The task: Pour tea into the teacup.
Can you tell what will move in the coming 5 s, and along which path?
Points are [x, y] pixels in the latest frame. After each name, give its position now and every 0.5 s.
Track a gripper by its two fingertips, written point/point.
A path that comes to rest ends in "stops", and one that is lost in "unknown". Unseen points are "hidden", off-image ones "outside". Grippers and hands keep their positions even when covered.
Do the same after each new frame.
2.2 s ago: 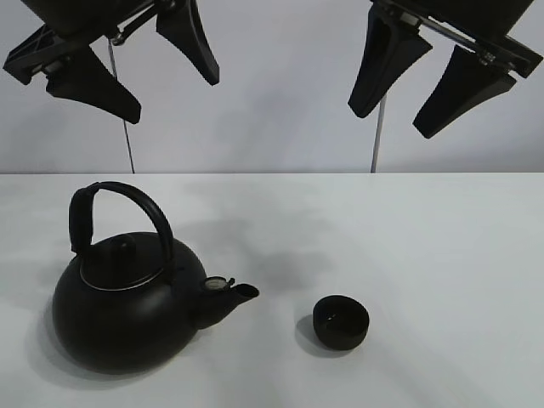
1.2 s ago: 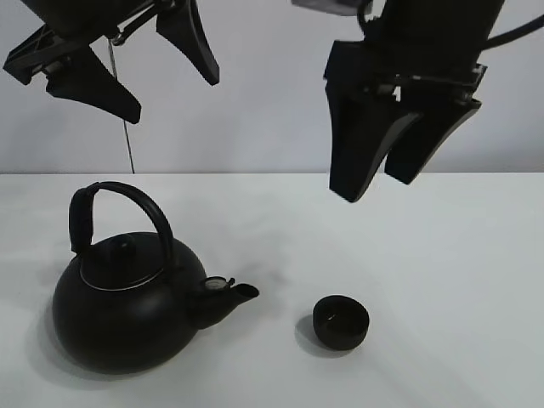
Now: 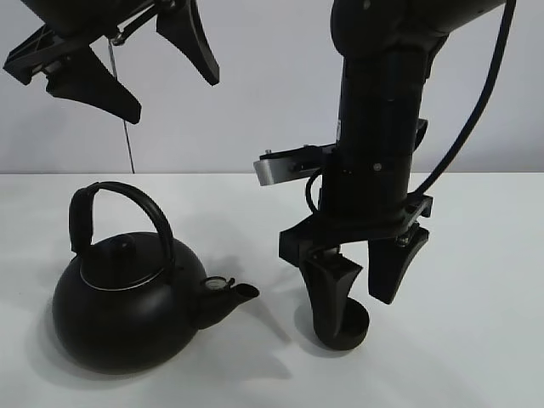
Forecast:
small black teacup: [341, 322] [341, 321] [339, 303] [337, 284] [320, 274] [295, 269] [283, 276] [267, 282] [263, 289] stops
right gripper: [329, 342]/[383, 301] [313, 349]/[365, 320] [316, 332]/[357, 304] [319, 314]/[350, 288] [307, 306]/[331, 280] [287, 304]/[307, 277] [267, 306]/[293, 281] [245, 307]/[276, 287] [241, 312]/[272, 291] stops

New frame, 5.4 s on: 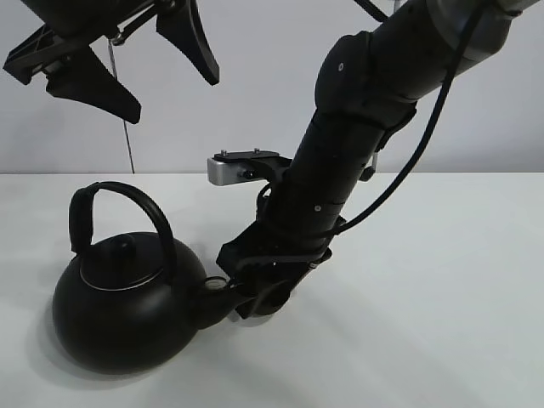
right gripper: [241, 315]/[275, 293] [242, 315]/[276, 293] [240, 312]/[278, 294] [237, 301]/[283, 290] [248, 276]/[295, 268] [290, 237]/[337, 236] [332, 183]/[380, 190] [368, 138]/[415, 151] [375, 127]/[422, 139] [380, 126]/[427, 137] [381, 127]/[428, 137]

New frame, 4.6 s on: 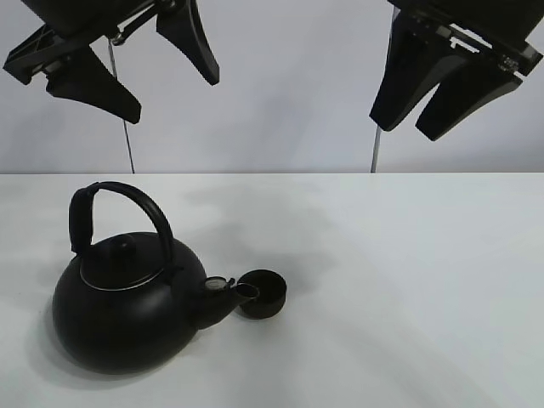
black teapot: [133, 293] [133, 293] [133, 293] [133, 293] [133, 293] [133, 293] [133, 293] [133, 293] [133, 293] [136, 290] [146, 274]
left gripper: [136, 120]/[215, 82] [136, 106]/[212, 79] [136, 75]/[205, 71] [107, 23]/[175, 27] [101, 121]/[98, 110] [62, 173]/[53, 166] [77, 184]/[70, 176] [106, 219]/[93, 209] [118, 224]/[101, 215] [113, 212]/[102, 208] [122, 197]/[112, 191]

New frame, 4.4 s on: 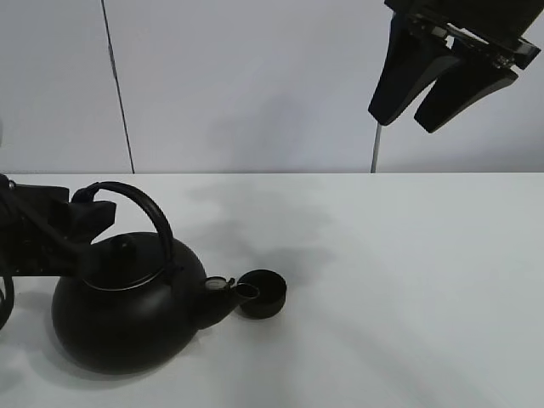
black teapot: [133, 293] [144, 277] [154, 261] [164, 245] [159, 236] [159, 228] [166, 222] [165, 222] [163, 221] [161, 221] [158, 220]
left gripper: [111, 215]/[100, 211] [120, 200]/[110, 195] [129, 184]/[120, 178] [138, 169]/[130, 162] [129, 162]/[121, 155] [130, 156]/[122, 148] [143, 148]/[135, 142] stops
right gripper: [379, 122]/[425, 129] [379, 122]/[425, 129] [379, 122]/[425, 129] [379, 122]/[425, 129] [373, 117]/[420, 127] [370, 114]/[416, 125] stops

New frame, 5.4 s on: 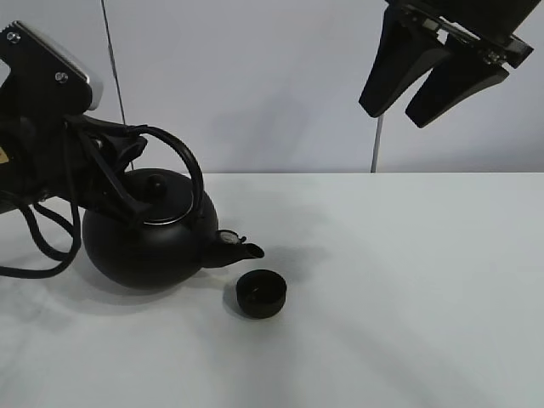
black teapot: [155, 221] [151, 219] [148, 219] [150, 219] [160, 231] [159, 237] [141, 247] [112, 269] [107, 281] [111, 282] [117, 280]
left gripper: [144, 146]/[136, 139] [144, 146]/[136, 139] [143, 146]/[135, 139] [143, 146]/[135, 139] [139, 157]/[132, 149] [131, 160]/[124, 152] [111, 168]/[103, 160] [79, 189]/[71, 182] [77, 200]/[69, 193] [80, 201]/[72, 193] [87, 199]/[79, 191]

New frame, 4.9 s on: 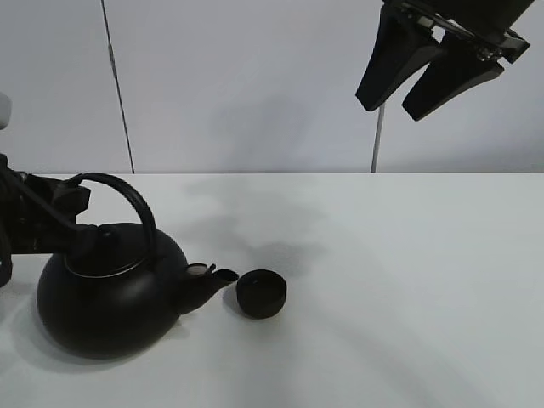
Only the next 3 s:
left gripper: [88, 198]/[80, 191] [85, 204]/[73, 190] [48, 149]/[42, 138] [111, 91]/[83, 59] [128, 108]/[155, 80] [137, 126]/[201, 102] [137, 133]/[201, 110]

